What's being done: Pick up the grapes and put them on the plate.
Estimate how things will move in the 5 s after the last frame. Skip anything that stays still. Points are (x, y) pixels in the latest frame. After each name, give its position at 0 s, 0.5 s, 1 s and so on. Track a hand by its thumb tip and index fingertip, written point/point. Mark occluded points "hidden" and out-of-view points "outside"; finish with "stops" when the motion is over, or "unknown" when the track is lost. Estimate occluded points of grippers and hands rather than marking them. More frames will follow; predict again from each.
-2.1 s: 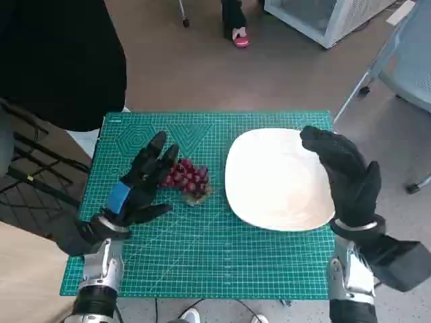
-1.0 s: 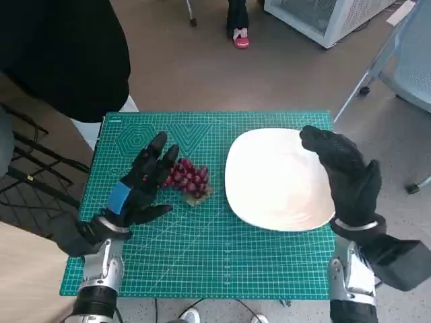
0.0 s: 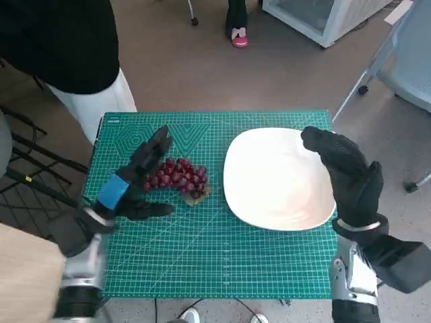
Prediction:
bunch of red grapes: (178, 179) (178, 179) (178, 179) (178, 179) (178, 179) (177, 179) (176, 178) (174, 178) (173, 177) (167, 173) (167, 172)
left black-gloved robot hand: (172, 209)/(170, 139) (169, 201)/(168, 122) (167, 201)/(172, 132) (172, 201)/(179, 135) (178, 199)/(184, 136) (184, 197)/(190, 139) (188, 195)/(196, 146) (189, 196)/(197, 149) (188, 196)/(196, 151) (185, 189)/(192, 152) (185, 188)/(192, 153)

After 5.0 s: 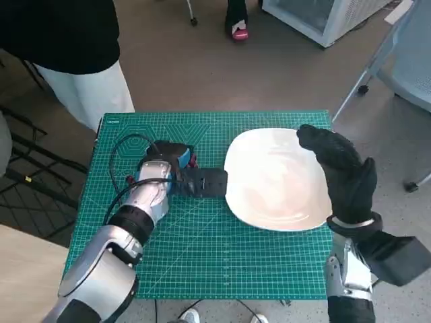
bunch of red grapes: (167, 172) (166, 172) (166, 172) hidden hidden (163, 144) (164, 143) (187, 143) (230, 141) (267, 139) (277, 144)
left black-gloved robot hand: (185, 188)/(192, 153) (185, 187)/(192, 153) (185, 187)/(192, 153) (184, 184)/(190, 151) (182, 170)/(190, 132) (179, 161)/(188, 120) (180, 163)/(188, 118) (202, 164)/(211, 119) (244, 161)/(257, 117) (279, 160)/(294, 118) (290, 164)/(305, 124)
right black-gloved robot hand: (370, 159)/(300, 131) (370, 157)/(300, 129) (369, 156)/(299, 129) (368, 155)/(298, 129) (367, 153)/(297, 126) (366, 152)/(295, 124) (365, 152)/(294, 124) (371, 156)/(300, 126) (384, 165)/(312, 131) (403, 176)/(327, 138) (408, 181)/(334, 141)

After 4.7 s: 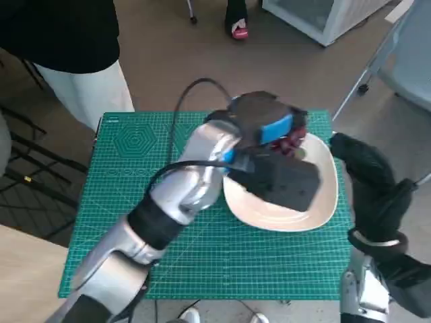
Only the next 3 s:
bunch of red grapes: (276, 140) (278, 147) (280, 155) (282, 169) (283, 181) (284, 187) (284, 187)
left black-gloved robot hand: (289, 161)/(303, 121) (291, 166)/(306, 127) (293, 171)/(309, 132) (295, 176)/(318, 135) (294, 177)/(319, 132) (284, 171)/(304, 117) (253, 149)/(263, 83)
right black-gloved robot hand: (409, 180)/(333, 140) (407, 182)/(334, 141) (405, 184)/(335, 142) (402, 184)/(334, 143) (400, 182)/(333, 143) (399, 177)/(331, 139) (397, 171)/(328, 134)

